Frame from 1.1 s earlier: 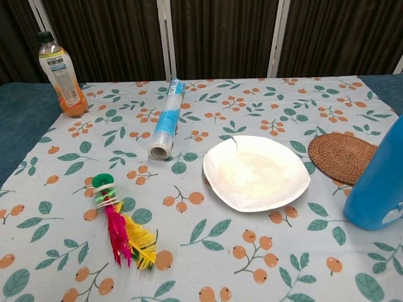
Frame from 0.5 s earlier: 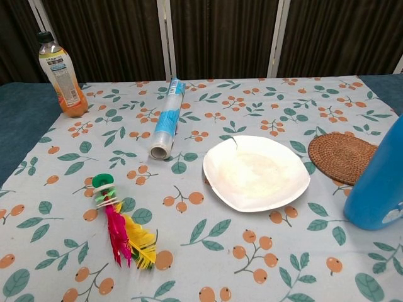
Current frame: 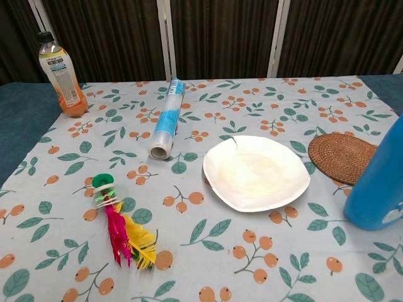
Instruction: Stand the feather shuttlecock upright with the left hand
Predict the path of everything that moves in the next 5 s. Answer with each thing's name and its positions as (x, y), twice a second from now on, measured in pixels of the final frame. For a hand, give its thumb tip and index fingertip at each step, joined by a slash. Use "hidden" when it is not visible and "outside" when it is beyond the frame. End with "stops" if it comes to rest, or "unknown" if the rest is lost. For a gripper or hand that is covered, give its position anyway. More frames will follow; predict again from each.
colorful feather shuttlecock: (123, 225) (123, 225) (123, 225) (123, 225) (123, 225) (123, 225) (123, 225) (123, 225) (123, 225) (126, 216) (128, 187)
left robot hand: outside outside (74, 217)/(109, 189) (103, 226)/(124, 210) (111, 236)/(129, 222) (121, 242)/(136, 230) (124, 244)/(135, 234) (122, 239)/(127, 231) (122, 236)/(121, 229) (121, 220)/(120, 214) (118, 177)/(117, 171)

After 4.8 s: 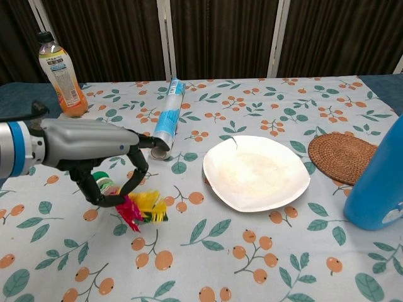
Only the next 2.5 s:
colorful feather shuttlecock: (130, 202) (124, 165) (102, 145) (98, 150) (89, 150) (71, 148)
left robot hand: (123, 200)/(123, 194) (109, 143)/(109, 136) (87, 124)/(87, 118) (76, 130)/(82, 117) (67, 135)/(65, 129) (50, 121)/(84, 94)

